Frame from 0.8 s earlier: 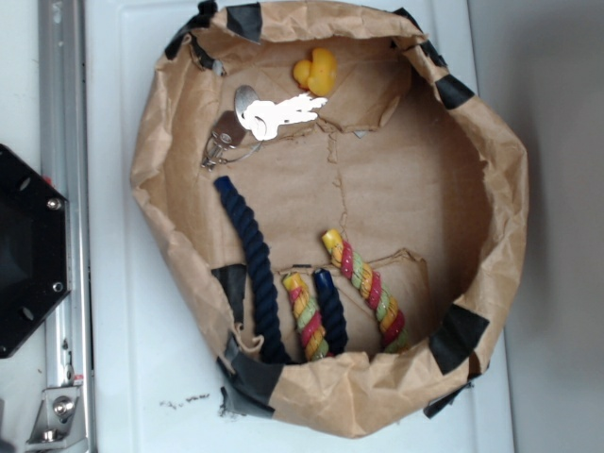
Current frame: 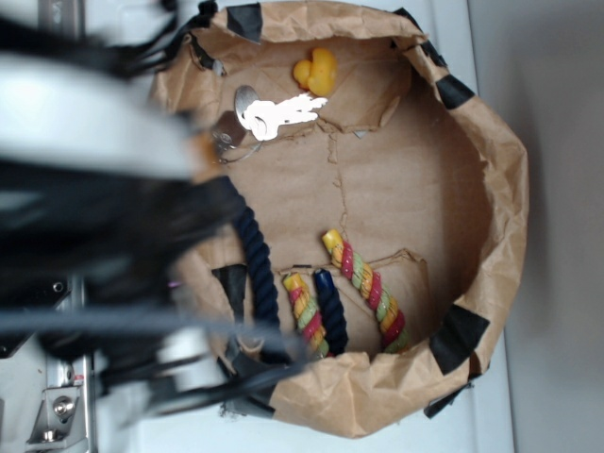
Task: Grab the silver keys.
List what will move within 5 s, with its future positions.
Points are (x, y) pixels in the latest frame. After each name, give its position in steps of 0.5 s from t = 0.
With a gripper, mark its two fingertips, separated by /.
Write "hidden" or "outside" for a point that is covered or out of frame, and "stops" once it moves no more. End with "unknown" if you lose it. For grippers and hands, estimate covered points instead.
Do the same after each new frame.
black robot gripper: (99, 118)/(99, 241) (246, 87)/(256, 191) (267, 91)/(282, 185) (262, 96)/(278, 187) (253, 115)/(267, 204) (253, 124)/(267, 205) (243, 111)/(259, 193) (254, 107)/(267, 185) (257, 107)/(271, 183) (259, 113)/(271, 176) (266, 114)/(276, 170)

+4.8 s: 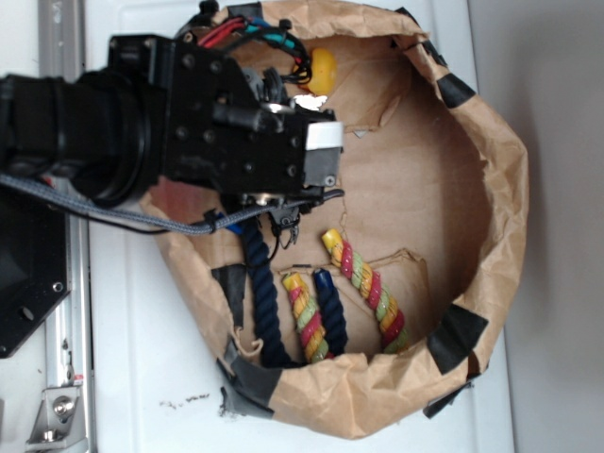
dark blue rope: (280, 288) (280, 288) (280, 288) (280, 288) (280, 288) (280, 288) (276, 289) (267, 291) stops
black robot gripper: (261, 119)/(271, 170) (273, 107)/(284, 170) (286, 95)/(296, 170) (299, 83)/(309, 170) (291, 82)/(302, 168) (276, 84)/(290, 166) (264, 89)/(269, 167) (256, 98)/(239, 171) (252, 102)/(236, 170) (246, 122)/(240, 143) (239, 122)/(234, 138)

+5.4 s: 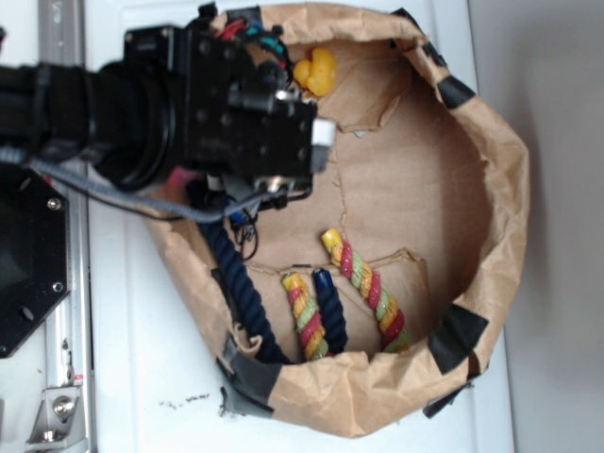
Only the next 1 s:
black robot gripper: (234, 121)/(230, 134) (289, 111)/(290, 126) (307, 149)/(309, 166)

